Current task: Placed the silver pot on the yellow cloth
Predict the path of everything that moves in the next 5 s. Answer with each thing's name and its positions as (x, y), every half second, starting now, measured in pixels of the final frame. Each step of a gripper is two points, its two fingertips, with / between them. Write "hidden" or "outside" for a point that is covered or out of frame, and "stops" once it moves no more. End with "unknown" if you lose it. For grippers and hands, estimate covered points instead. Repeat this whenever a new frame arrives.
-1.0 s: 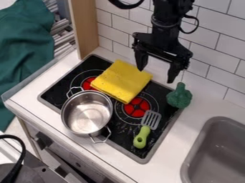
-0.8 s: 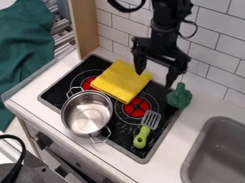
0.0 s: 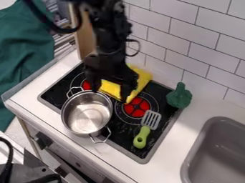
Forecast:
silver pot: (87, 114) (87, 114) (88, 113) (86, 103) (71, 96) (100, 63) (135, 61) (129, 71) (136, 70) (133, 71) (129, 74)
black robot gripper: (95, 91)/(124, 102) (96, 113)/(120, 120) (104, 122)/(116, 125) (105, 115)/(112, 117) (94, 106)/(101, 108) (123, 74)/(129, 76) (155, 73)/(161, 76) (147, 82)/(153, 85) (153, 81)/(159, 83) (149, 81)/(155, 83) (144, 85)/(150, 87)

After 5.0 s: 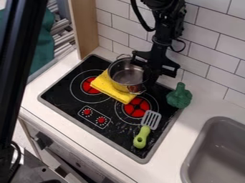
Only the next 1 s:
black robot gripper: (144, 85)/(150, 87) (138, 84)/(152, 87) (133, 74)/(158, 78)

